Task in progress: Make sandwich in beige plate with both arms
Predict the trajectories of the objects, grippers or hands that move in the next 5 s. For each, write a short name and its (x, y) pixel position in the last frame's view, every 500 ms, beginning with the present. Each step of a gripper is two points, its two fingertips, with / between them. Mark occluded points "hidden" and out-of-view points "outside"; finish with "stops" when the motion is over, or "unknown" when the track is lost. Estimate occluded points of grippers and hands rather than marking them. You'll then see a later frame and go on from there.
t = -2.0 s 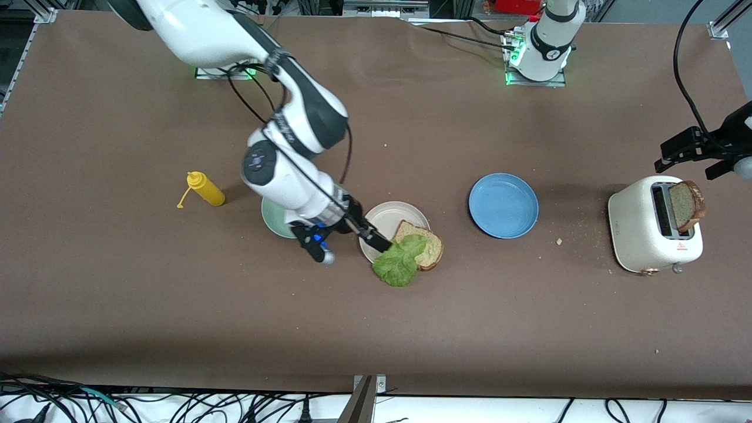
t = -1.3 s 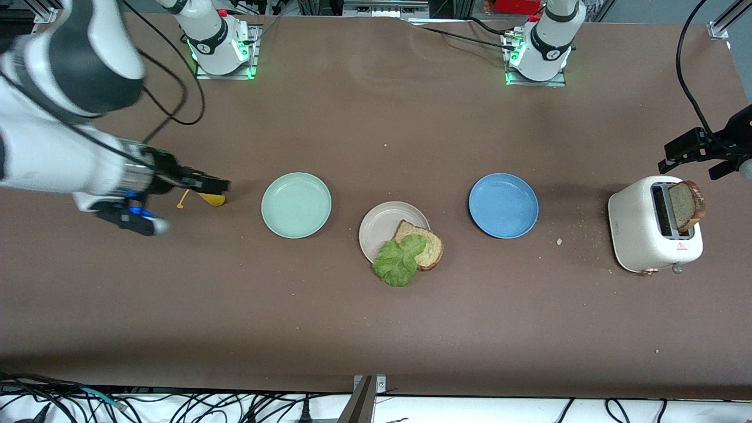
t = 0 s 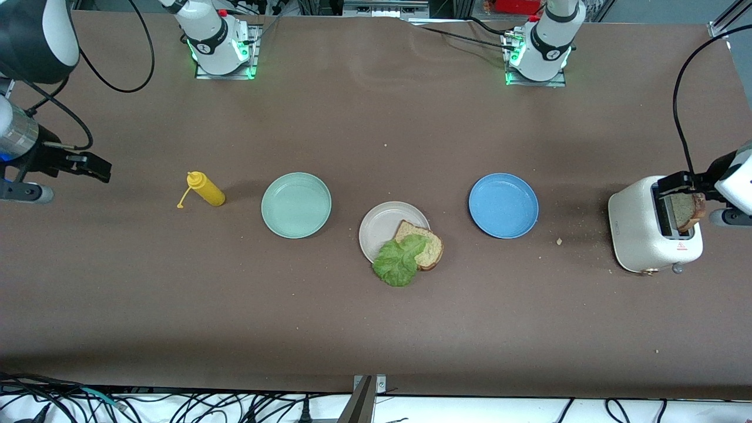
slice of bread: (685, 208) (685, 208) (685, 208) (686, 208) (687, 208) (693, 210) (697, 217) (638, 213) (573, 208) (522, 204) (471, 204)
robot's left gripper: (659, 194)/(704, 195) (676, 208)/(720, 214) (676, 208)/(718, 216) (675, 204)/(704, 209) (685, 206)/(690, 207) (694, 208)/(697, 209) (707, 210)/(710, 211) (637, 211)/(641, 212) (576, 202)/(579, 203) (527, 199)/(529, 201) (478, 200)/(479, 201)
robot's right gripper: (58, 173)/(105, 178) (52, 174)/(99, 180) (60, 173)/(103, 180) (46, 171)/(90, 179) (46, 166)/(90, 173) (48, 164)/(91, 172) (46, 160)/(89, 169) (37, 158)/(80, 168) stops

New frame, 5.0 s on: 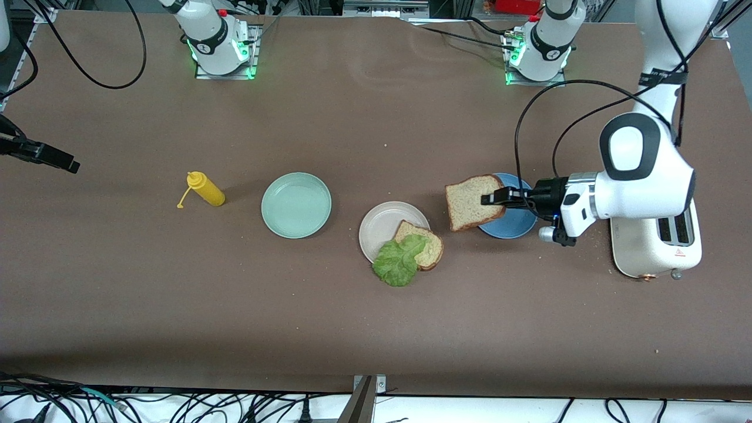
slice of bread: (475, 202) (436, 218) (423, 226) (416, 227) (410, 231) stops
robot's left gripper: (481, 200)/(483, 200) (444, 215)/(446, 215) (430, 223)/(431, 224) (425, 227)/(426, 228) (416, 228)/(418, 230) (417, 229)/(418, 231) (418, 225)/(427, 237) (427, 231)/(439, 245) (450, 245)/(463, 257) (490, 233)/(512, 249) (538, 218)/(567, 235)

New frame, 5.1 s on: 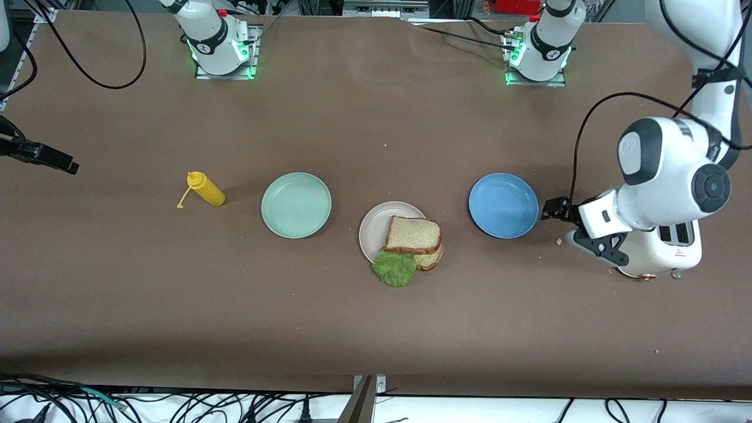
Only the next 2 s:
robot's left gripper: (544, 215)/(575, 232) (569, 189)/(603, 207) (608, 161)/(649, 177) (630, 149)/(674, 163) (644, 148)/(694, 162)

